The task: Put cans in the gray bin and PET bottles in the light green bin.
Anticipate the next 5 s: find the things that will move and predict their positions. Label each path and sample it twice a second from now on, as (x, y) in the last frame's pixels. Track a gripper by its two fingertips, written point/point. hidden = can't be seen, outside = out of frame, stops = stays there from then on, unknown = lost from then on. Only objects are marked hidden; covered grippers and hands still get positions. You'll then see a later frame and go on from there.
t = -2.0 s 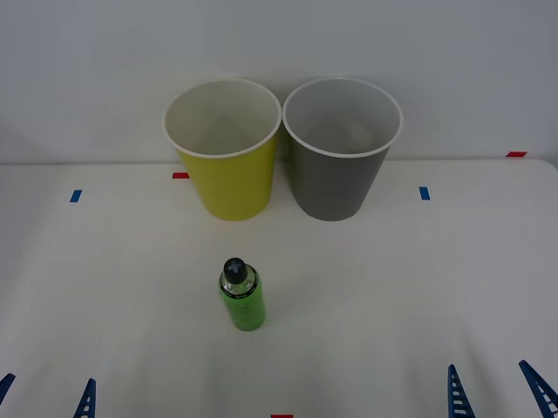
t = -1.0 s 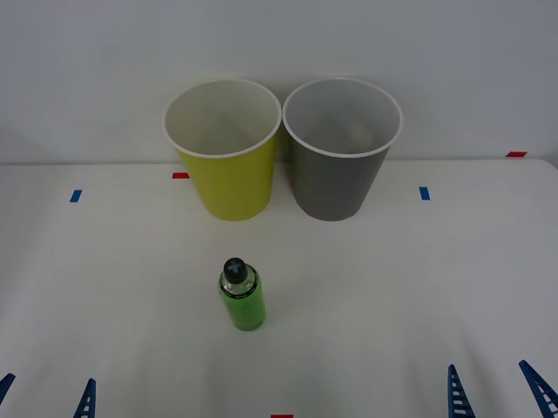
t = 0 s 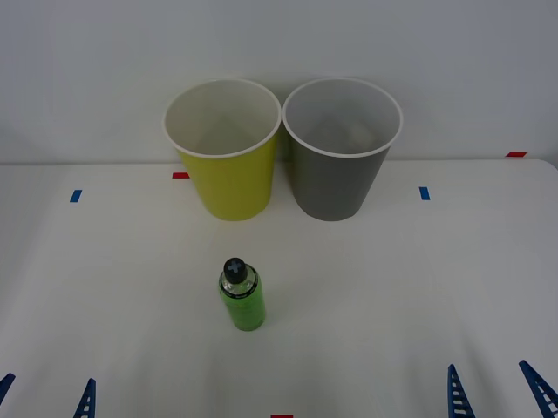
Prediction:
robot's left gripper: (88, 383)/(15, 378) (88, 383)/(15, 378) (106, 386)/(38, 370) (135, 375)/(80, 340) (175, 359)/(128, 320) (205, 340)/(163, 297) (230, 332)/(191, 287) (241, 319)/(203, 274) (260, 322)/(223, 275) (272, 312)/(234, 266) (285, 305)/(247, 260)

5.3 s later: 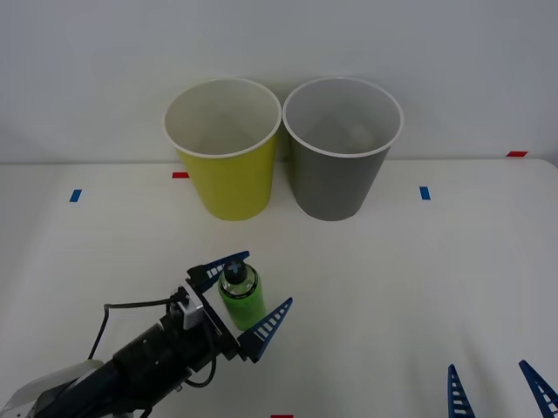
green plastic bottle: (242, 295) (245, 294) (248, 290) (248, 266) (211, 215) (171, 164) (127, 115) (121, 57) (171, 19) (210, 20) (219, 31)
robot's left gripper: (287, 300)/(250, 257) (270, 284)/(261, 273) (266, 281)/(260, 273) (269, 256)/(262, 249) (231, 200)/(222, 192) (189, 160)/(179, 153) (138, 111)/(127, 105) (151, 25)/(140, 20) outside outside (234, 9)/(225, 6)

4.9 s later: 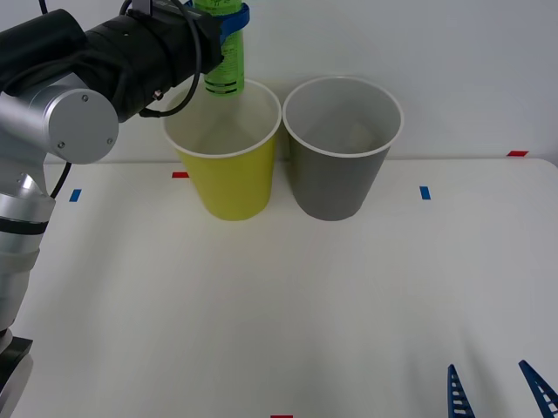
green plastic bottle: (221, 32) (214, 34) (228, 119) (219, 153) stops
robot's left gripper: (237, 8)/(228, 5) (233, 3)/outside (249, 11)/outside (201, 67)/(141, 45) (174, 121)/(113, 97) (162, 137)/(98, 115) (153, 212)/(83, 190) (126, 286)/(54, 270) (112, 348)/(38, 337) (106, 378)/(30, 370) (105, 388)/(30, 380)

